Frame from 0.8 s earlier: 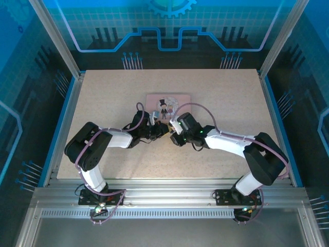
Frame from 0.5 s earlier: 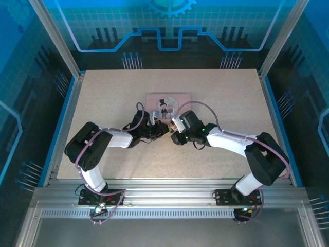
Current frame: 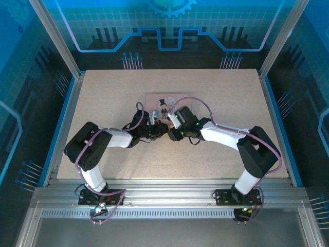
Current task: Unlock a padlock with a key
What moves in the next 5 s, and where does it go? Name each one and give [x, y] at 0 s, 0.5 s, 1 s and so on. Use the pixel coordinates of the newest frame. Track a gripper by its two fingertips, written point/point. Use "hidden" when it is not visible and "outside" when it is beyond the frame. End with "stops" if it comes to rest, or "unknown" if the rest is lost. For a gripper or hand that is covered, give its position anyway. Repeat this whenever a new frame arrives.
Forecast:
robot's left gripper: [170, 127]/[170, 127] [170, 127]/[170, 127] [170, 127]/[170, 127] [170, 127]/[170, 126] [170, 126]/[170, 126] [170, 126]/[170, 126] [170, 126]/[170, 126] [169, 126]/[170, 126] [164, 130]/[168, 127] [155, 131]/[159, 127] [149, 136]/[159, 128]

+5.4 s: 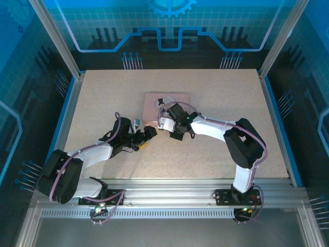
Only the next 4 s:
robot's left gripper: [146, 139]/[157, 131] [144, 140]/[155, 133] [140, 139]/[152, 132] [138, 134]/[151, 128] [137, 132]/[150, 126] [135, 133]/[149, 127] [122, 121]/[138, 116] [94, 125]/[112, 120] [100, 116]/[118, 114]
robot's right gripper: [172, 130]/[172, 130] [166, 127]/[166, 126] [168, 130]/[168, 130] [185, 123]/[185, 123] [213, 121]/[213, 121] [210, 126]/[214, 125] [210, 114]/[230, 113] [218, 118]/[237, 118] [216, 117]/[233, 117]

